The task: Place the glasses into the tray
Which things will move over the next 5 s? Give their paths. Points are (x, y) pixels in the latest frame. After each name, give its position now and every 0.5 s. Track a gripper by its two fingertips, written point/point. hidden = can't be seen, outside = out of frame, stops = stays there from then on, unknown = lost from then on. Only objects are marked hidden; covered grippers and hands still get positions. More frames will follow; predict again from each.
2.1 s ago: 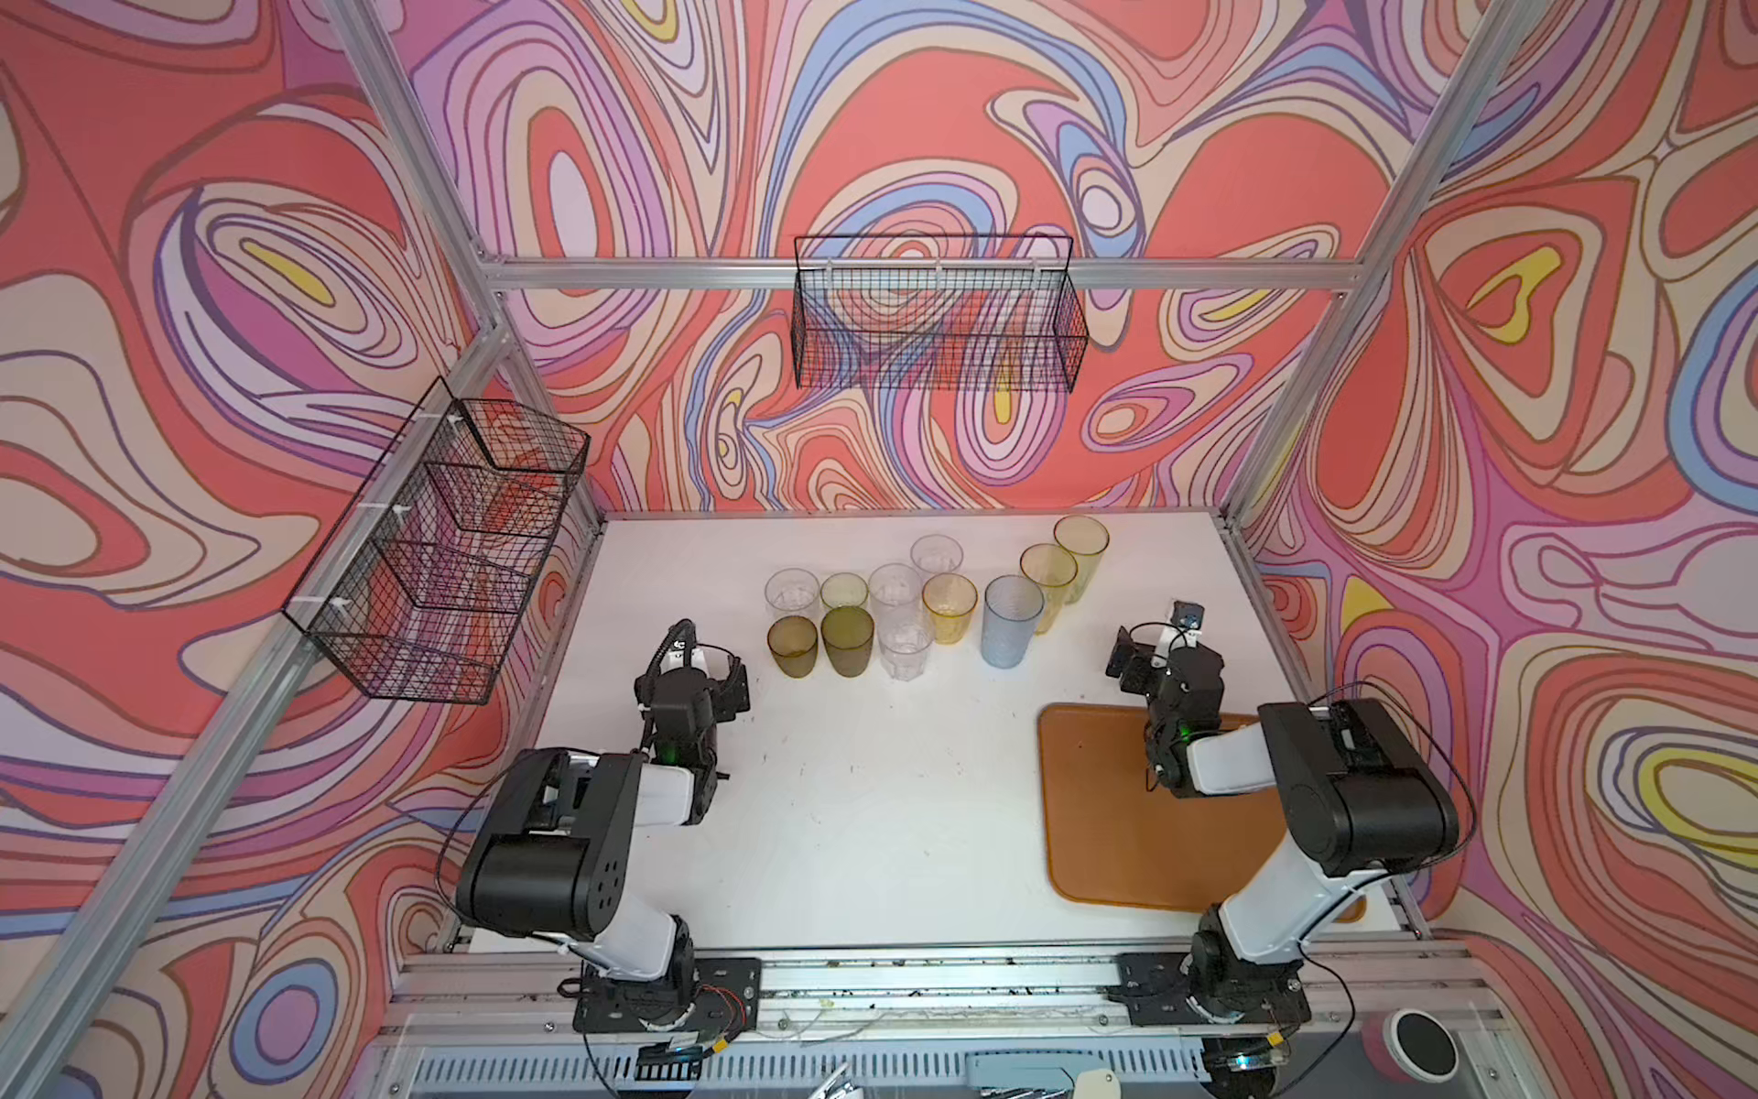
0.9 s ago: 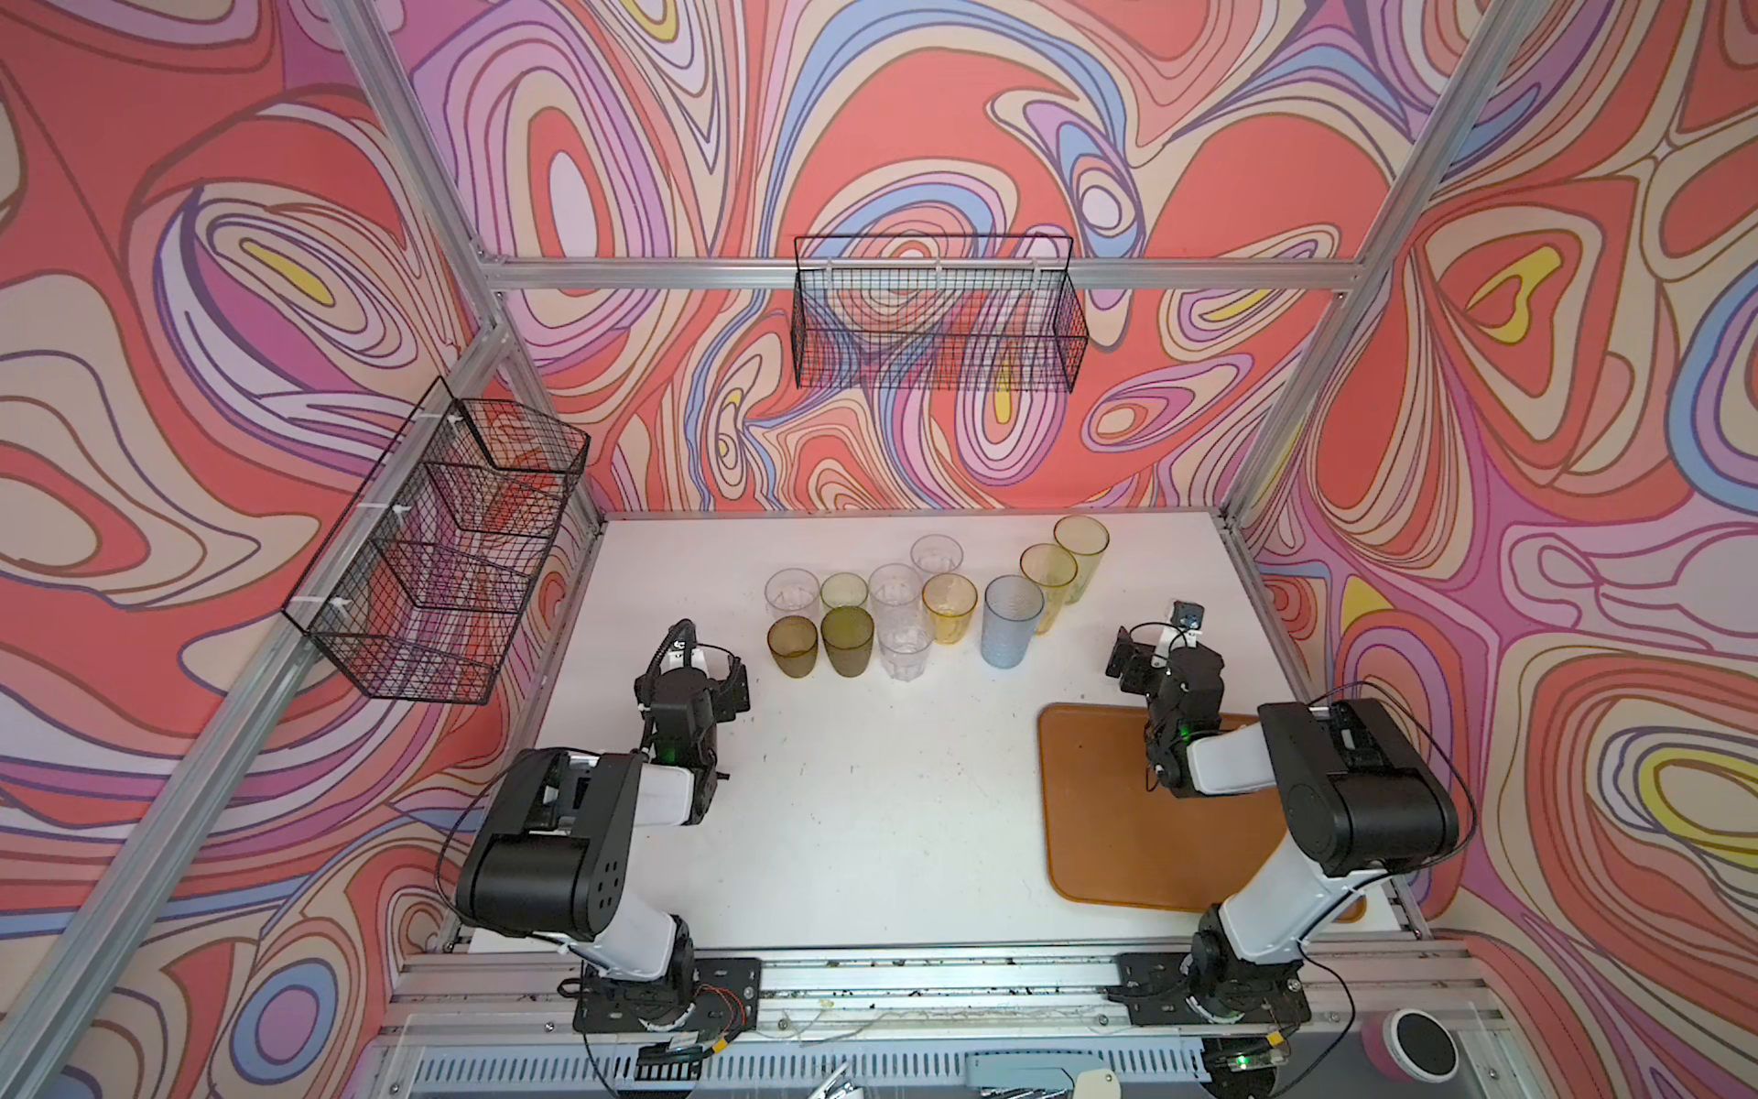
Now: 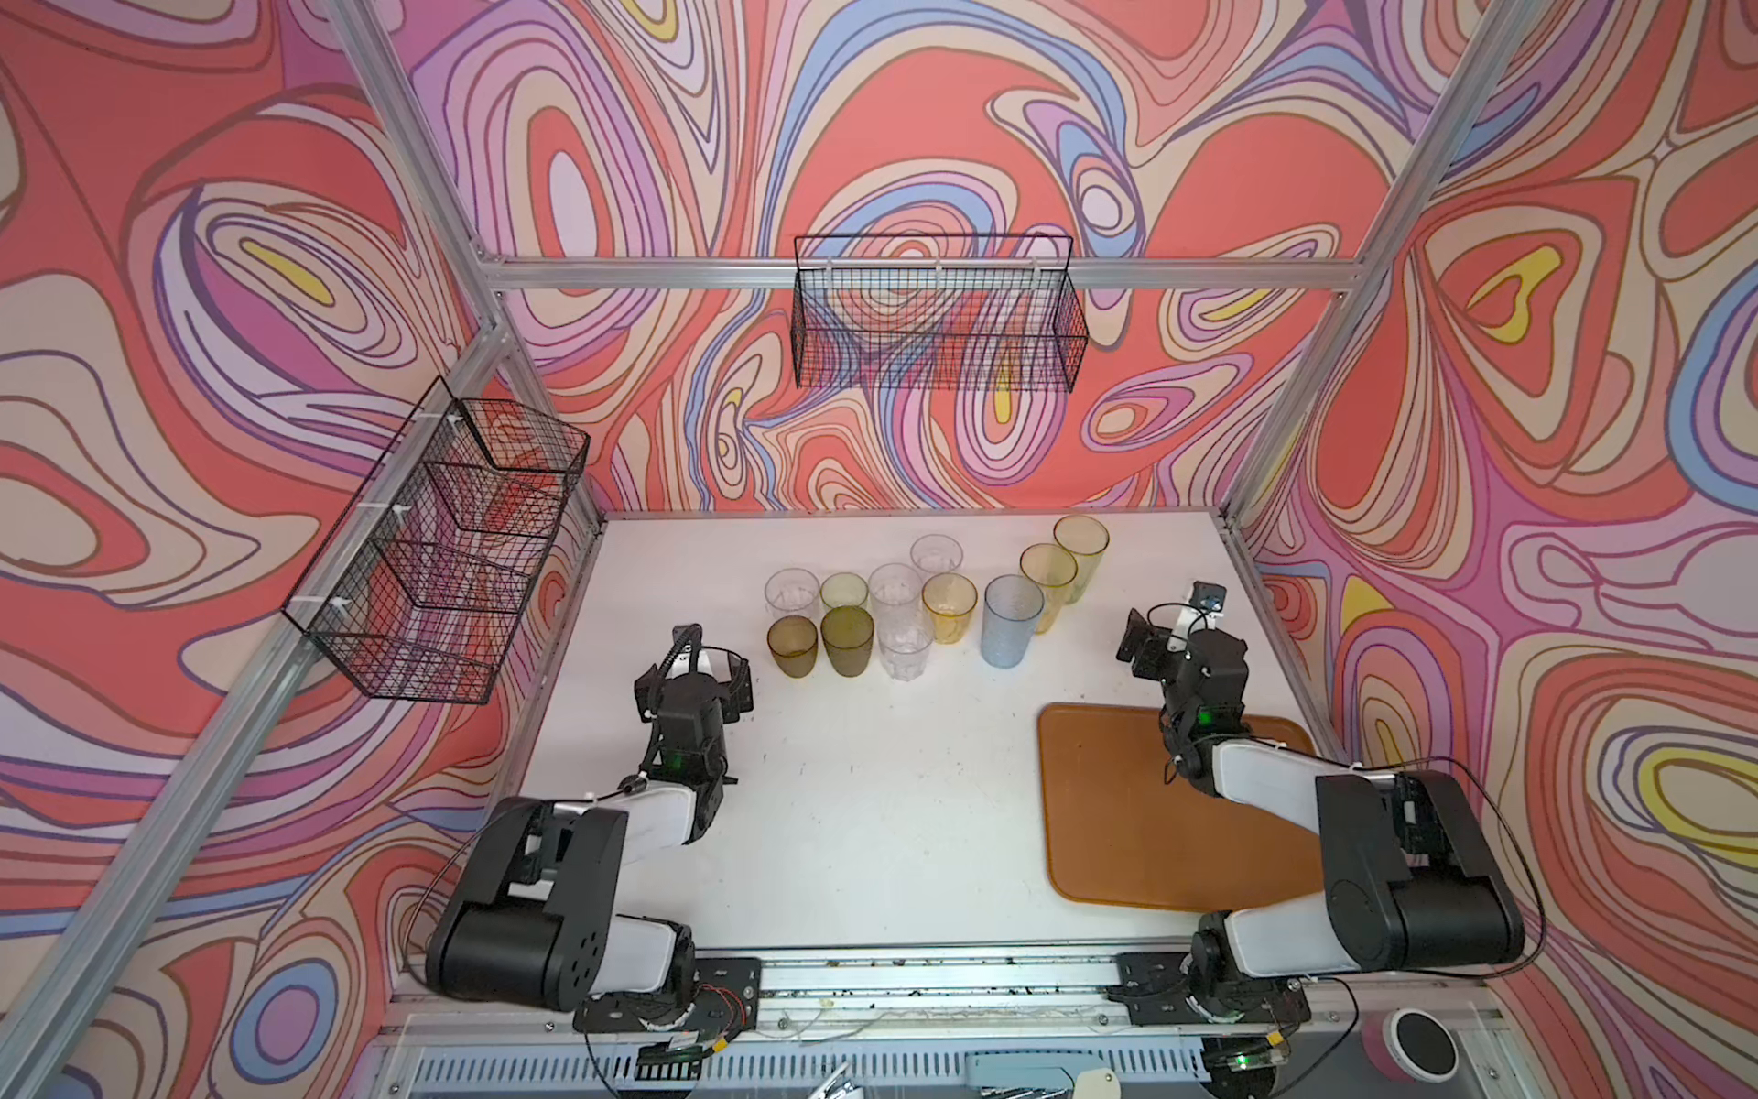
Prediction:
orange-brown tray: (1189, 808) (1189, 808) (1189, 808) (1189, 808) (1189, 808) (1169, 808) (1106, 805) (1047, 799) (1025, 797) stops
robot's left gripper: (658, 666)/(728, 657) (663, 667)/(738, 654) (673, 712)/(750, 700) (709, 720)/(783, 711) (719, 727)/(792, 720) (721, 733)/(793, 726) (720, 733)/(793, 726) (707, 740)/(780, 727) (688, 750)/(763, 733) (703, 759)/(777, 743) (767, 765)/(839, 761)
robot's right gripper: (1131, 613)/(1195, 625) (1134, 607)/(1193, 630) (1091, 672)/(1138, 700) (1037, 734)/(1078, 758) (1017, 773)/(1050, 793) (993, 781)/(1021, 796) (931, 791)/(959, 803) (872, 785)/(897, 796) (859, 782)/(888, 793) (912, 762)/(955, 770) (965, 752)/(1023, 763)

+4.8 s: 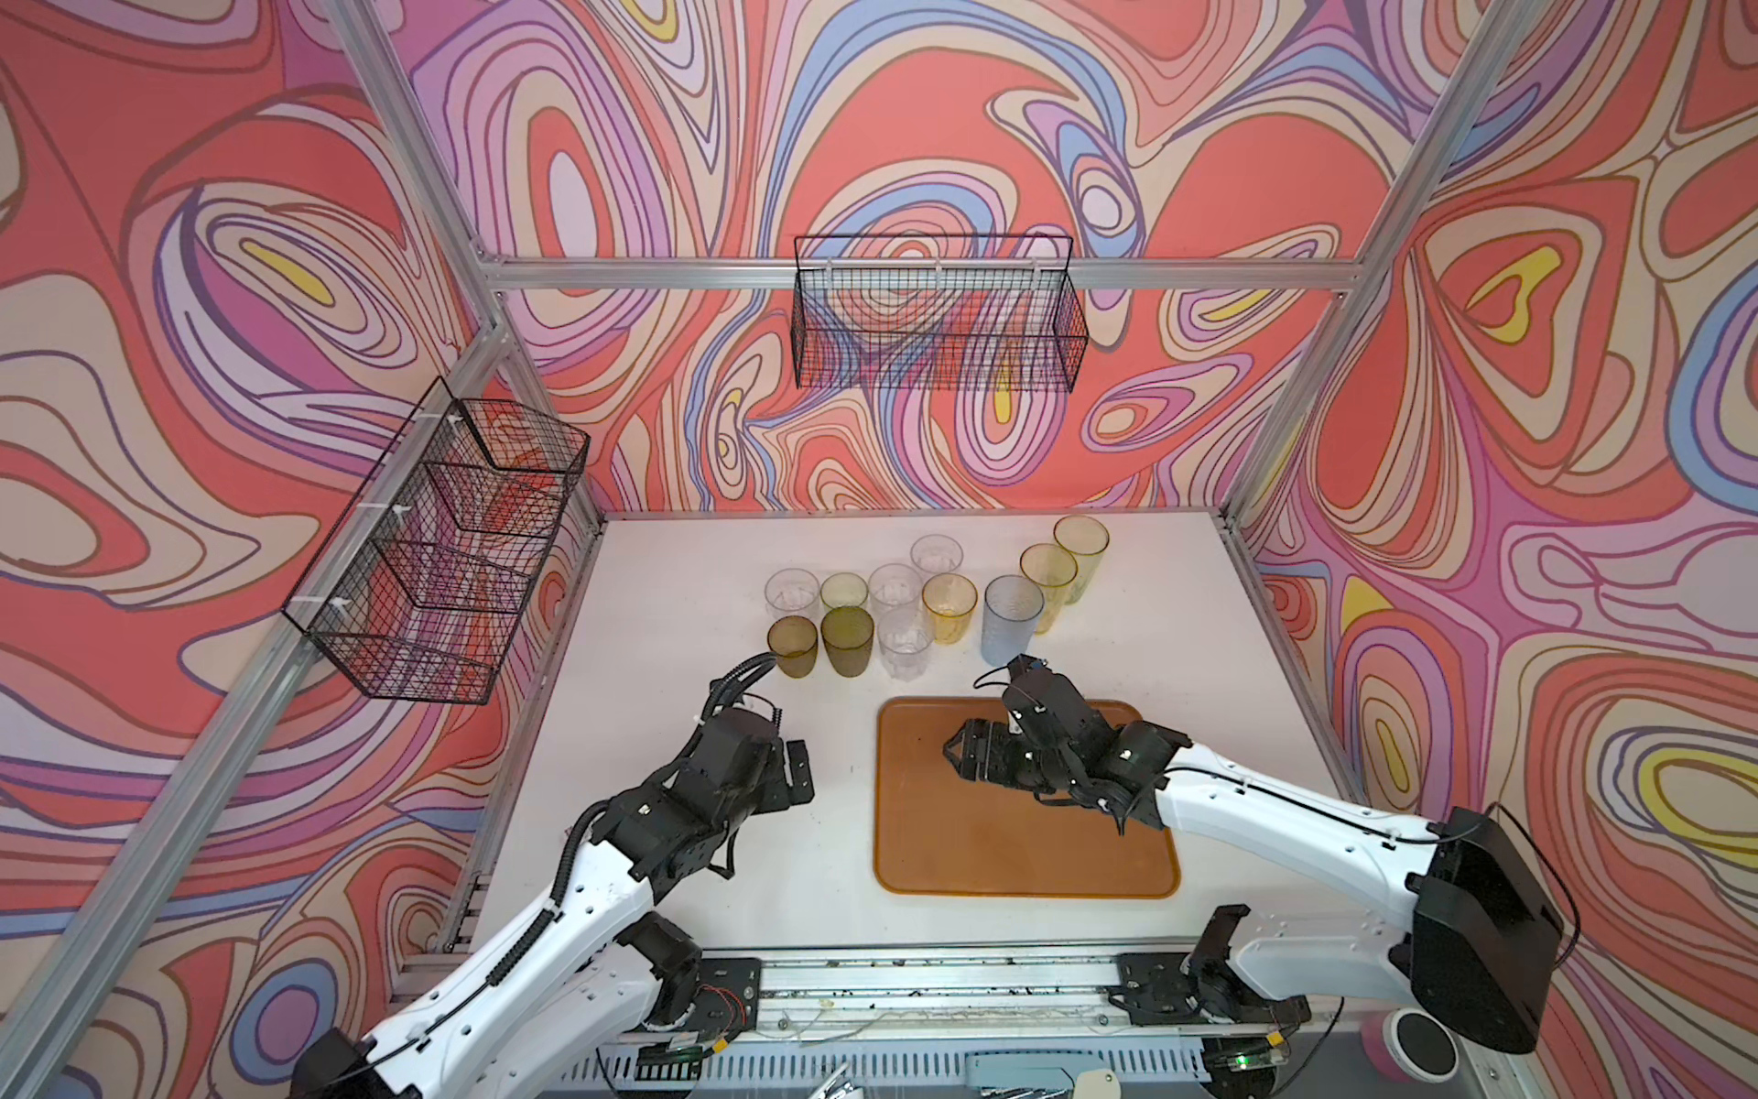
orange-brown tray: (1025, 797) (1025, 797) (1025, 797) (1025, 797) (1025, 797) (1025, 797) (1025, 797) (1005, 797) (956, 792) (922, 789) (918, 789)
robot's left gripper: (734, 766)/(806, 755) (813, 766)/(883, 768) (841, 769)/(890, 769) (861, 783)/(874, 783) (860, 784)/(876, 785) (865, 783)/(882, 783) (868, 786)/(886, 786) (846, 787)/(862, 787) (791, 779)/(812, 779) (753, 772)/(780, 771) (734, 726)/(771, 721)
robot's right gripper: (946, 749)/(996, 759) (984, 748)/(1044, 760) (992, 741)/(1051, 753) stops

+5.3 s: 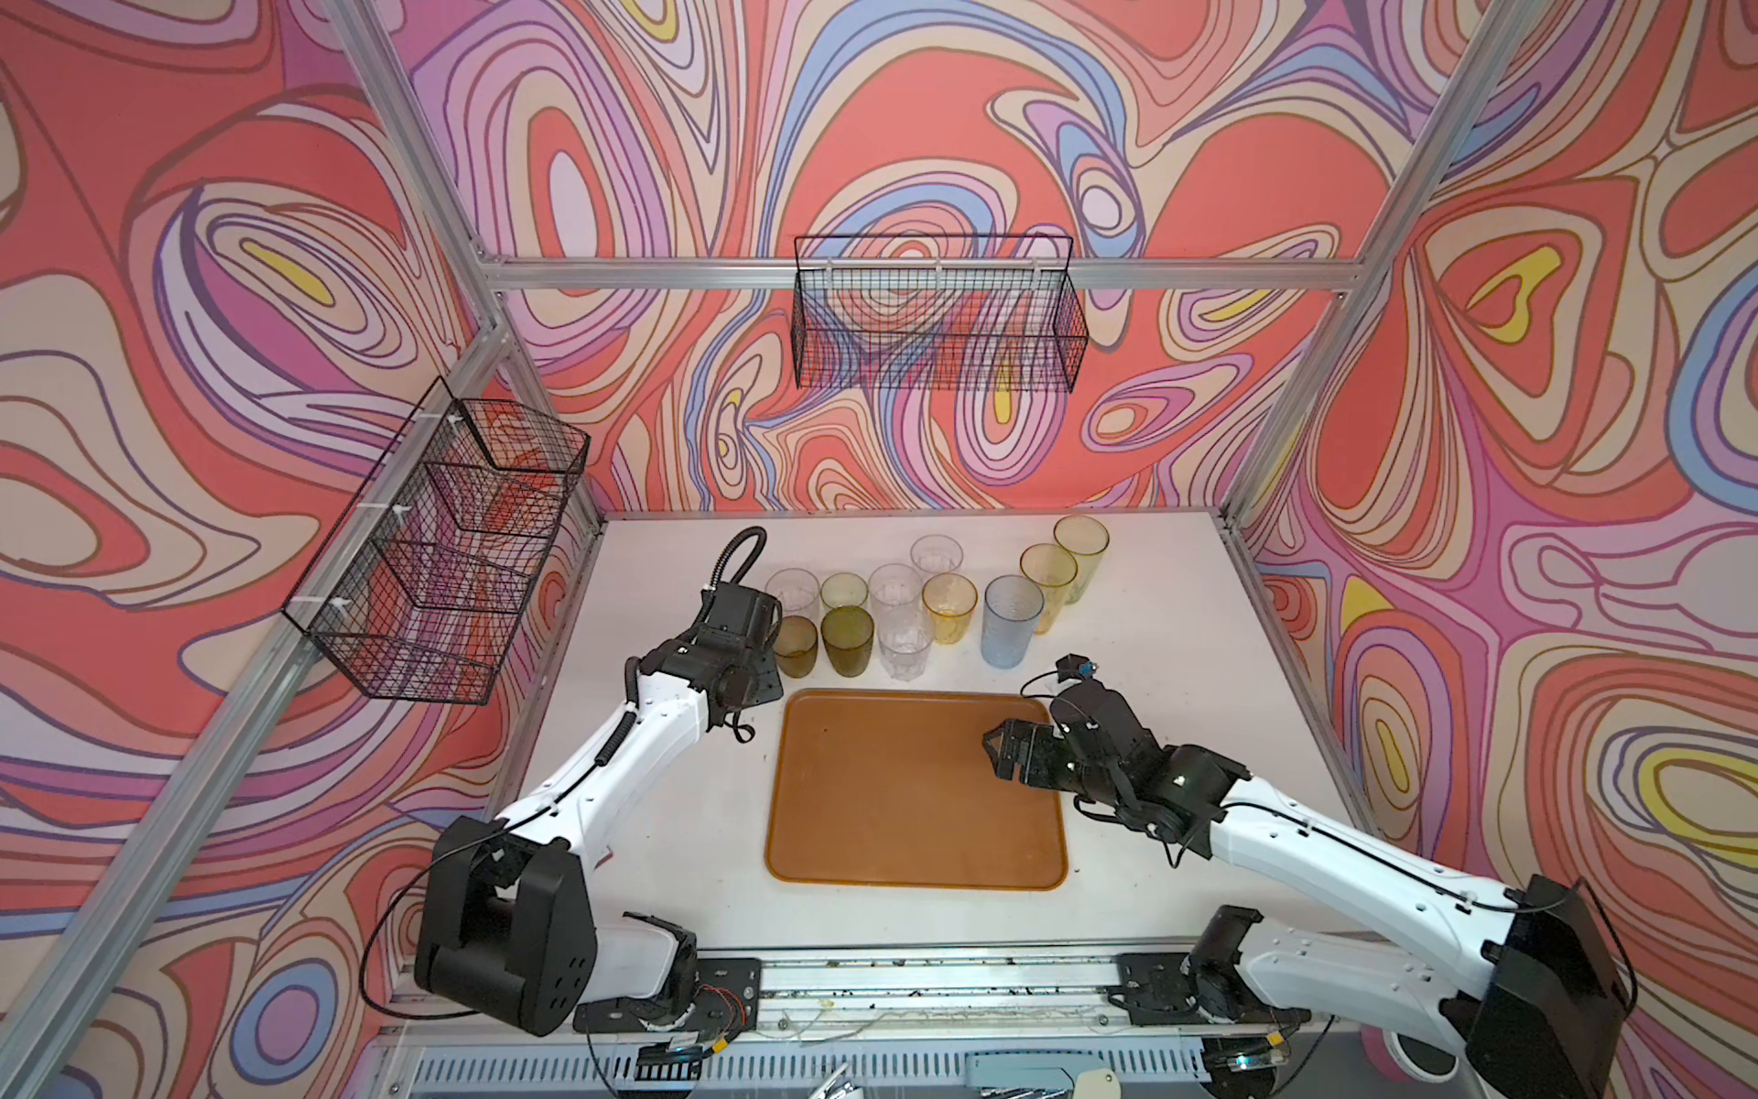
short brown glass: (794, 646) (794, 646) (794, 646) (793, 648) (790, 652) (787, 655) (784, 658) (776, 669) (777, 713) (780, 773) (785, 812)
robot's left gripper: (728, 686)/(765, 677) (756, 662)/(783, 653) (766, 647)/(786, 641) (761, 650)/(778, 645) (760, 655)/(772, 653) (764, 654)/(769, 654) (759, 662)/(763, 661) (748, 678)/(752, 677) (754, 713)/(759, 712) (745, 783)/(750, 783) (759, 812)/(763, 812)
robot's right gripper: (985, 739)/(1042, 749) (983, 743)/(1036, 749) (989, 744)/(1043, 749) (995, 747)/(1049, 752) (995, 747)/(1049, 754) (992, 749)/(1047, 756) (990, 747)/(1045, 754) (987, 739)/(1040, 746) (976, 732)/(1027, 740) (960, 732)/(1010, 740) (950, 727)/(1000, 736)

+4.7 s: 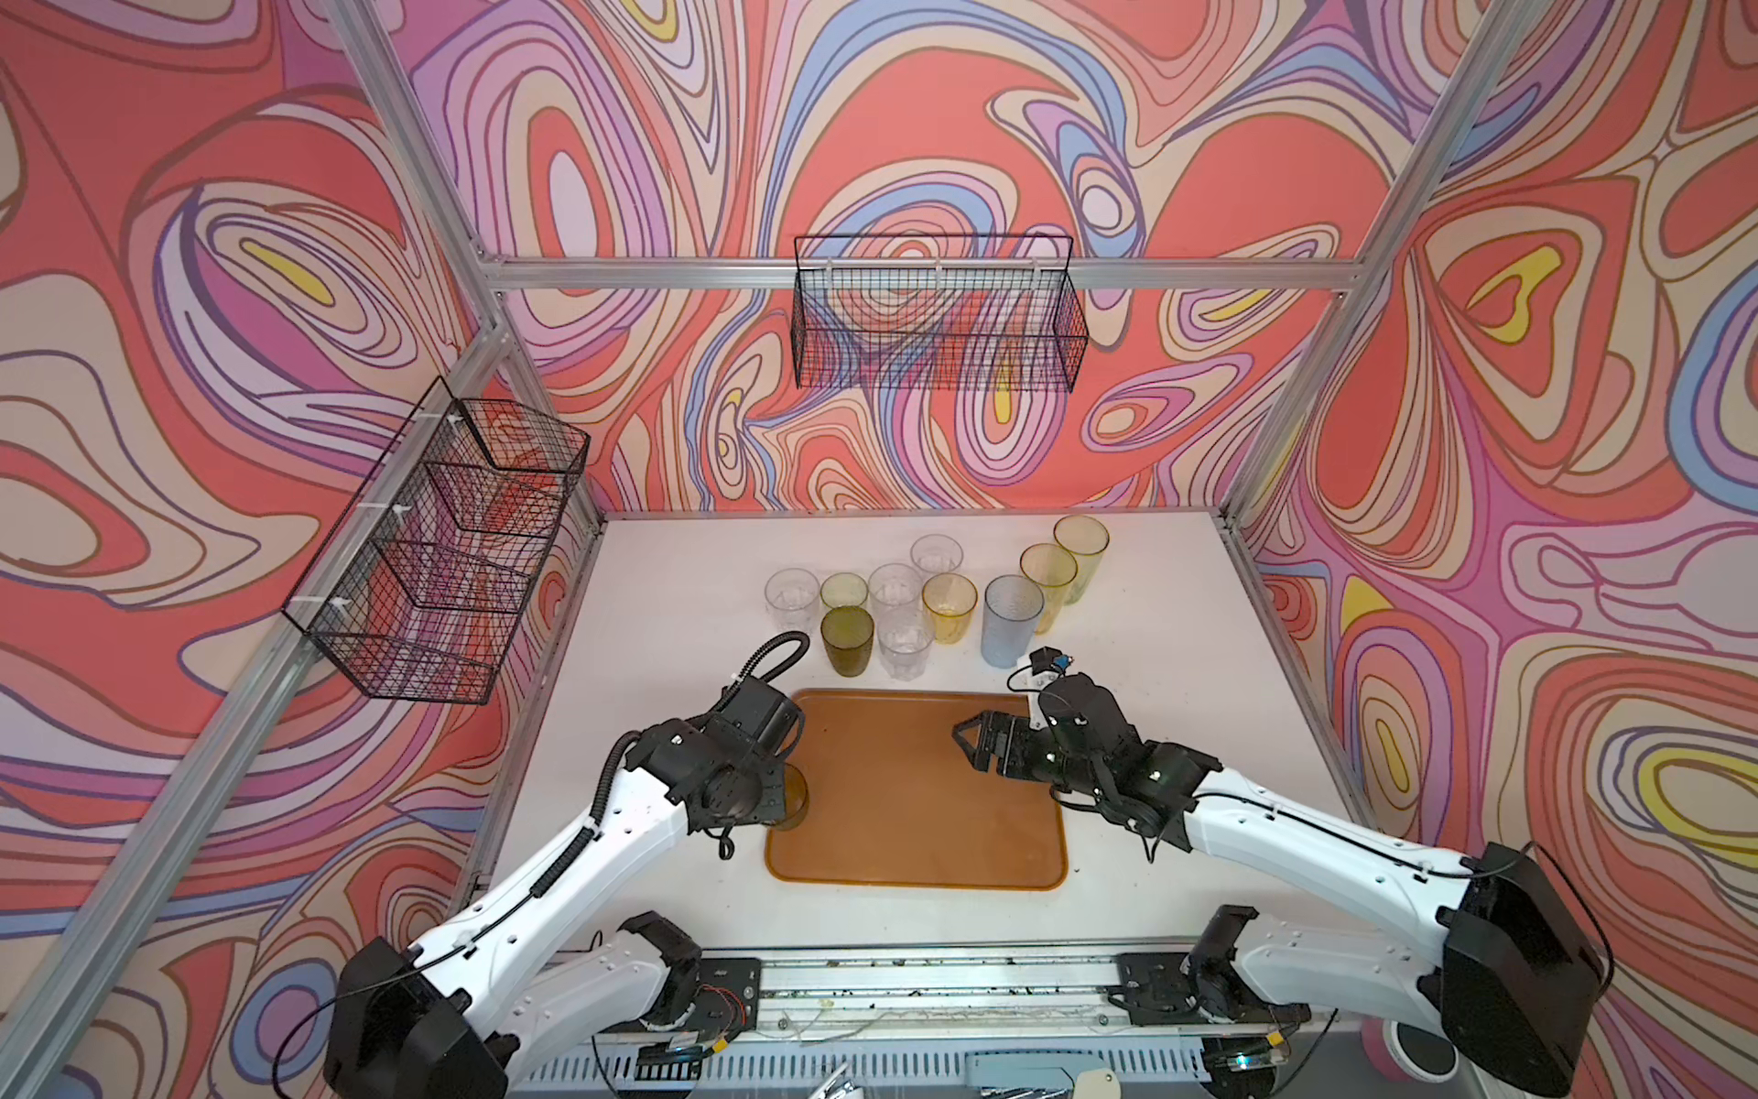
short brown glass: (780, 797) (788, 822) stops
robot's left gripper: (749, 799)/(754, 799) (759, 823)/(764, 823) (759, 829)/(765, 829) (739, 795)/(802, 791) (720, 695)/(787, 676) (726, 639)/(781, 615) (713, 622)/(769, 600) (712, 612)/(764, 591) (727, 604)/(767, 588) (748, 604)/(774, 593) (756, 605)/(772, 597)
robot's right gripper: (955, 731)/(1005, 739) (947, 724)/(998, 733) (943, 726)/(994, 734) (939, 718)/(990, 727) (935, 696)/(986, 703) (935, 686)/(986, 691) (940, 686)/(987, 698) (939, 681)/(986, 695) (926, 675)/(973, 688) stops

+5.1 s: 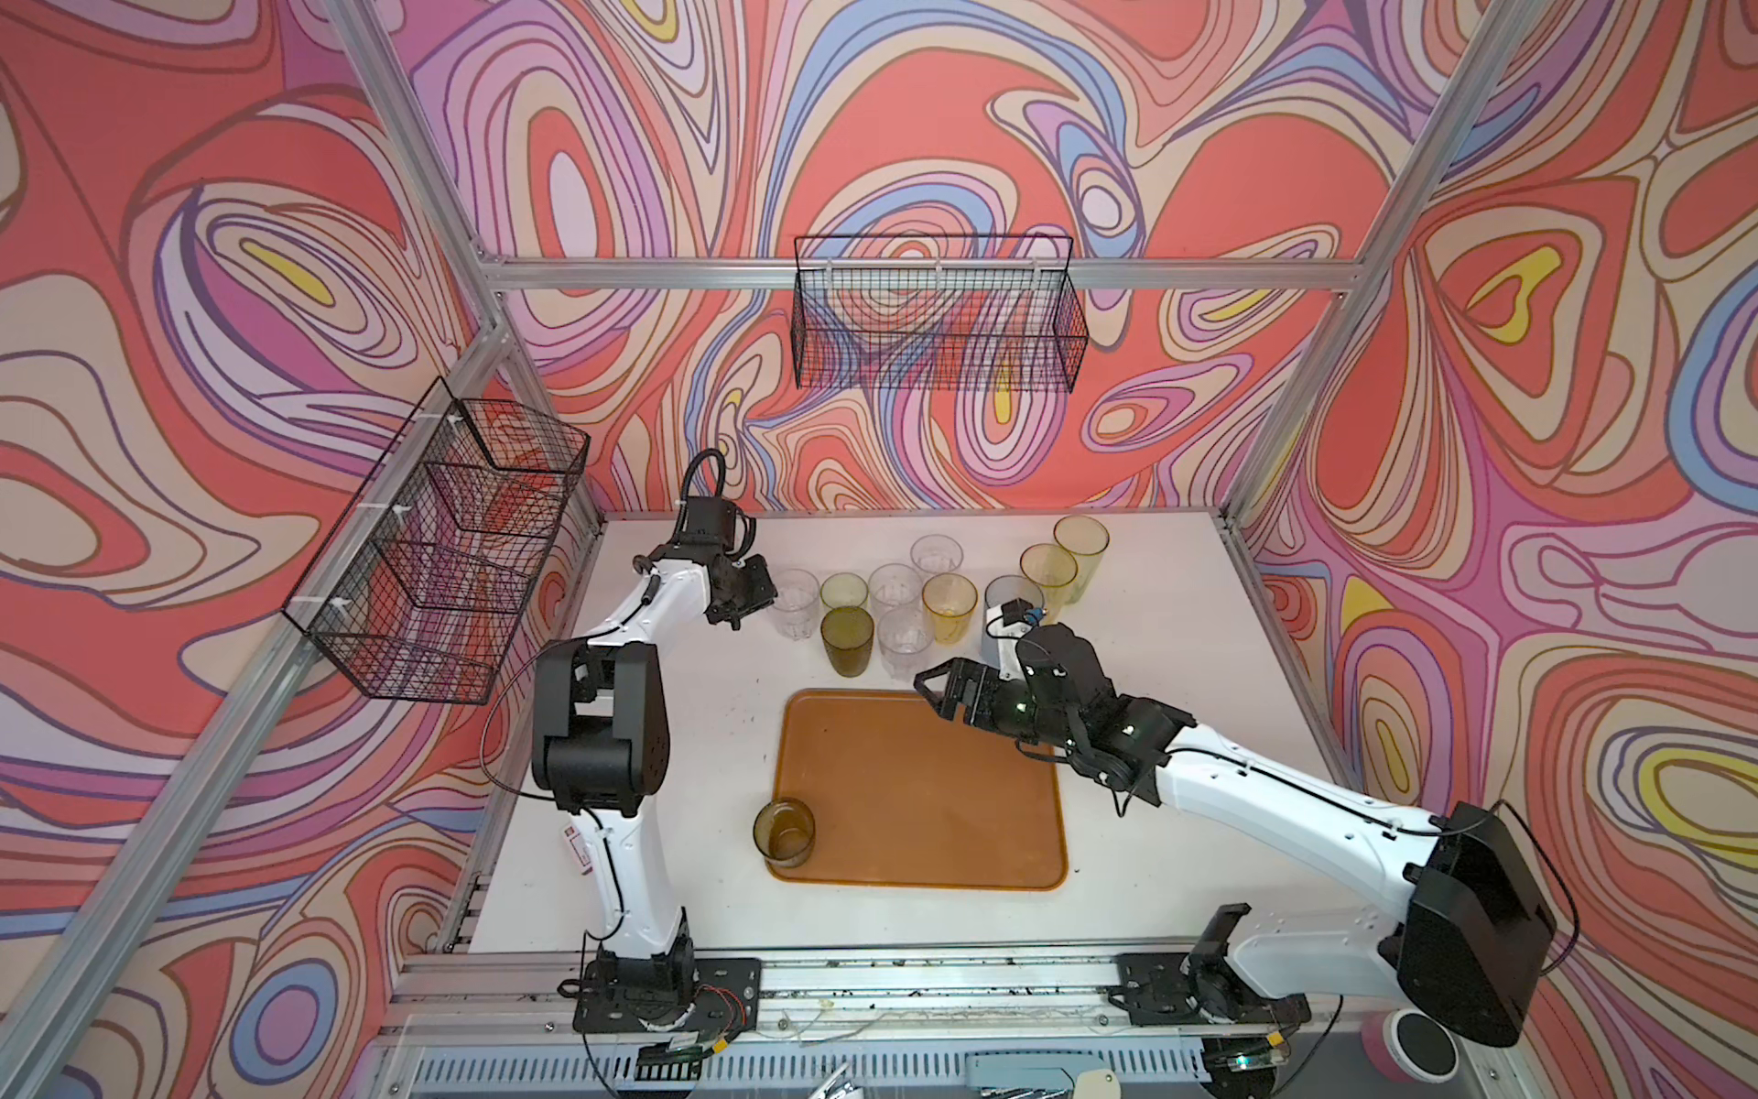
clear faceted glass: (794, 602) (792, 602) (786, 602) (786, 602) (780, 593) (769, 604) (774, 630) (786, 674) (786, 717) (789, 736) (794, 750)
robot's left gripper: (756, 601)/(772, 594) (759, 599)/(771, 594) (760, 597)/(765, 595) (761, 601)/(764, 600) (751, 592)/(754, 591) (736, 605)/(740, 604) (736, 626)/(739, 625) (747, 664)/(750, 663) (749, 721)/(753, 721) (754, 732)/(757, 731) (759, 742)/(762, 741)
robot's right gripper: (916, 680)/(963, 694) (918, 684)/(964, 699) (919, 687)/(965, 702) (919, 687)/(965, 702) (919, 686)/(965, 700) (927, 691)/(974, 701) (929, 699)/(976, 704) (925, 707)/(971, 706) (928, 724)/(973, 723) stops

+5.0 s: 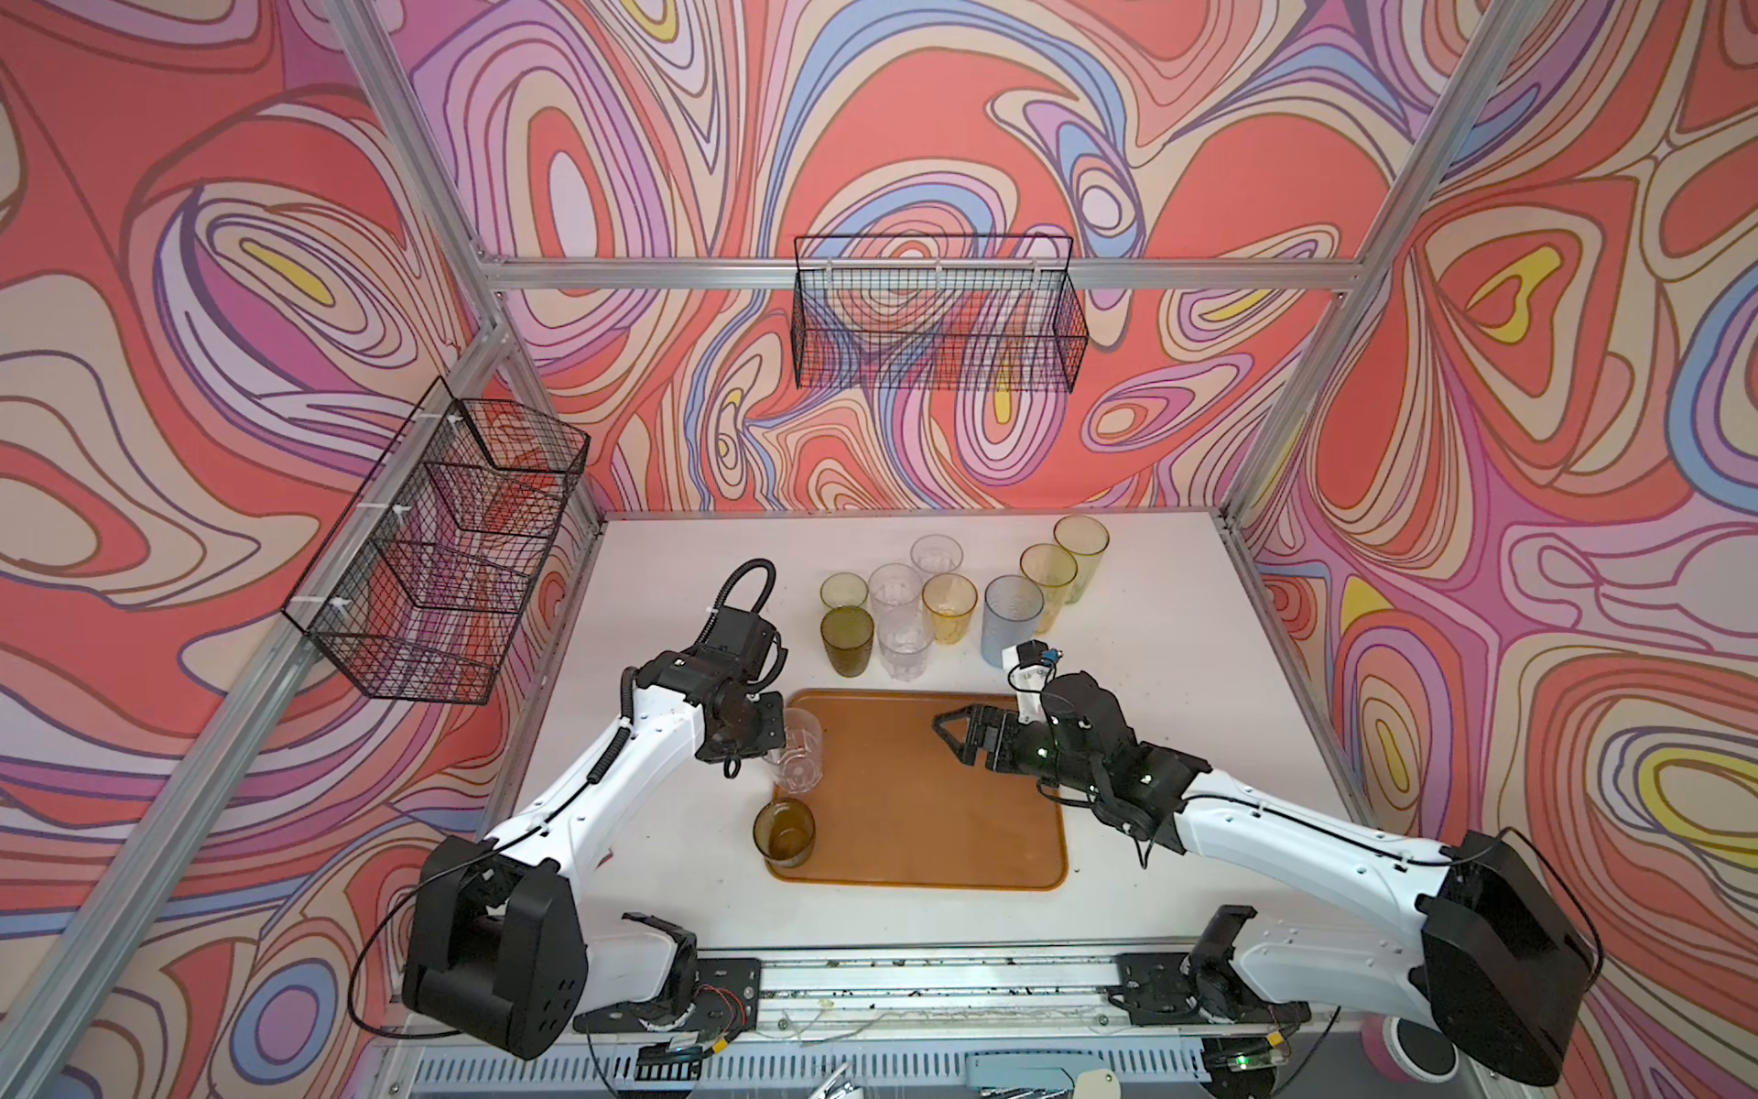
robot's left gripper: (759, 742)/(762, 741) (764, 749)/(768, 749) (766, 751)/(770, 751) (728, 749)/(790, 744) (729, 723)/(801, 711) (745, 699)/(814, 685) (747, 697)/(816, 687) stops
robot's right gripper: (934, 721)/(980, 728) (937, 723)/(983, 730) (940, 726)/(987, 734) (941, 728)/(988, 736) (936, 699)/(987, 709) (912, 652)/(970, 662) (900, 622)/(949, 637) (915, 633)/(950, 645) stops

